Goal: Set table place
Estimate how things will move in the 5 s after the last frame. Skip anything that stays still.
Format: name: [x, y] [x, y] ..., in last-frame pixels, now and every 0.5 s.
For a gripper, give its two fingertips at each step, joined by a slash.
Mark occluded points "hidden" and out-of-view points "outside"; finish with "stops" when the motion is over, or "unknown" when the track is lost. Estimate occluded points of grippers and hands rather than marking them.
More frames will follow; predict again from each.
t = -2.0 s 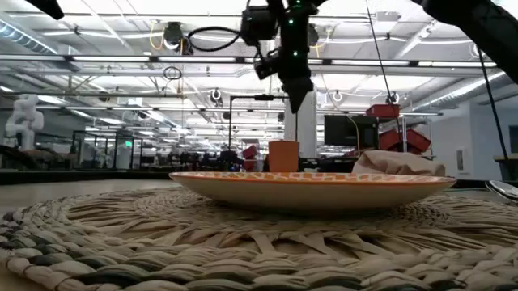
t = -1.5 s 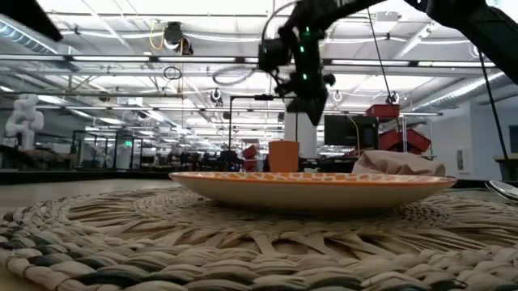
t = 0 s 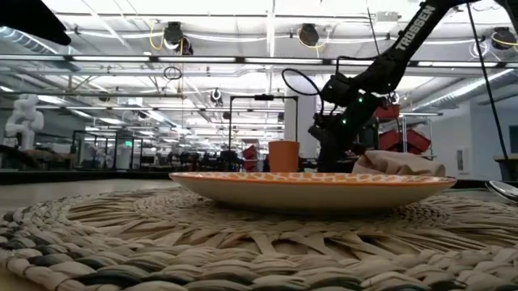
orange cup: [283, 158] [280, 158] [277, 158] [274, 158] [261, 158] [227, 162] [207, 165] [208, 165] [209, 165] [205, 165] [192, 166]
left gripper: [70, 40]/[66, 45] [72, 41]/[67, 46] [74, 42]/[69, 47] [76, 43]/[71, 48] [75, 43]/[70, 48] [73, 44]/[69, 49] [76, 43]/[72, 47] [79, 40]/[75, 45] stops
right gripper: [324, 178]/[321, 175] [312, 173]/[310, 170] [301, 169]/[299, 165] [289, 164]/[288, 161] [280, 167]/[279, 163] [282, 168]/[280, 164] [271, 159]/[269, 156] [256, 157]/[253, 154] [247, 163]/[245, 160] [243, 162]/[240, 158] [245, 149]/[243, 146]

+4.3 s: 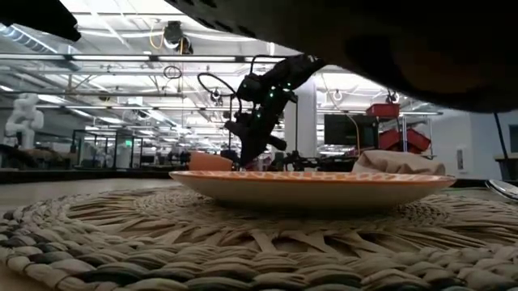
orange cup: [210, 165] [197, 166] [185, 167] [177, 167] stops
pink cloth napkin: [397, 168] [397, 168] [397, 168] [397, 168] [397, 168] [397, 168] [397, 169] [390, 164] [378, 155] [354, 120] [349, 104]
left gripper: [81, 36]/[76, 41] [81, 37]/[76, 42] [82, 37]/[77, 42] [86, 39]/[82, 46] [98, 44]/[93, 57] [128, 54]/[119, 65] [137, 60]/[127, 70] [147, 64]/[139, 73] [168, 70]/[160, 76] [217, 71]/[204, 79] [269, 87]/[254, 93]
right gripper: [242, 167]/[240, 163] [244, 154]/[242, 151] [246, 142]/[244, 138] [290, 137]/[287, 134] [394, 144]/[391, 141] [395, 164]/[391, 159] [399, 177]/[394, 171] [387, 156]/[382, 152] [363, 116]/[359, 113] [349, 44]/[345, 42] outside

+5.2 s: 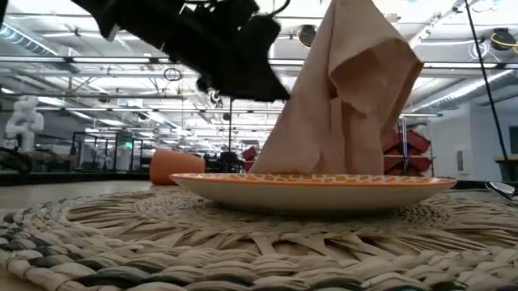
pink cloth napkin: [340, 99] [335, 96] [330, 93] [321, 83] [289, 83] [277, 87] [245, 92] [251, 94] [262, 94] [270, 95] [277, 95]
left gripper: [290, 97]/[274, 100] [302, 100]/[292, 105] [313, 102]/[308, 108] [275, 35]/[270, 40] outside outside outside outside outside outside outside
right gripper: outside outside outside outside [362, 15]/[357, 13] [372, 30]/[367, 27] outside [254, 3]/[259, 6] stops

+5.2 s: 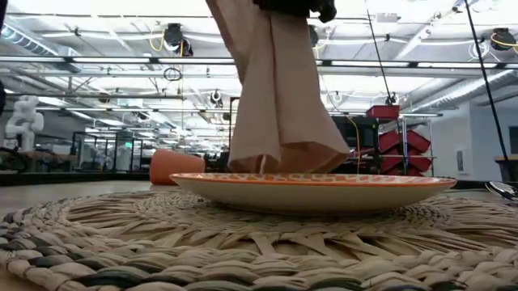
pink cloth napkin: [280, 95] [288, 91] [286, 86] [274, 84] [271, 91] [277, 92] [278, 92] [280, 92] [280, 92] [278, 94] [279, 100]

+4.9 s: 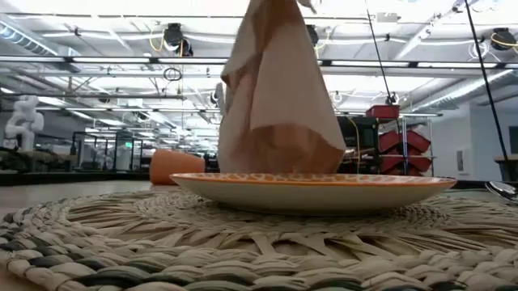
pink cloth napkin: [279, 100] [278, 100] [276, 100] [275, 99] [275, 92] [268, 91] [274, 92] [277, 94] [269, 100] [257, 102] [256, 101]
left gripper: outside outside outside outside [265, 8]/[253, 14] [257, 18]/[240, 27] outside outside outside outside outside

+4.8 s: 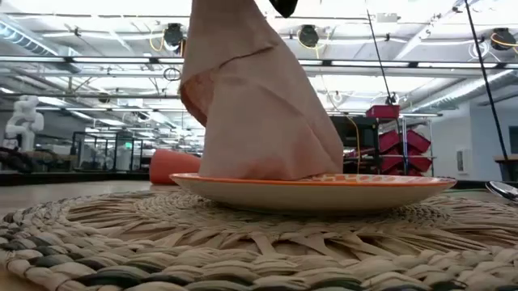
pink cloth napkin: [255, 100] [257, 101] [259, 103] [259, 103] [258, 99] [255, 98] [255, 95] [257, 97] [257, 95] [252, 89] [236, 92]
left gripper: outside outside outside [228, 32]/[235, 37] [221, 42]/[229, 46] [213, 50]/[222, 53] [201, 42]/[206, 45] [211, 61]/[211, 67] [210, 49]/[206, 55] [203, 14]/[200, 19] outside

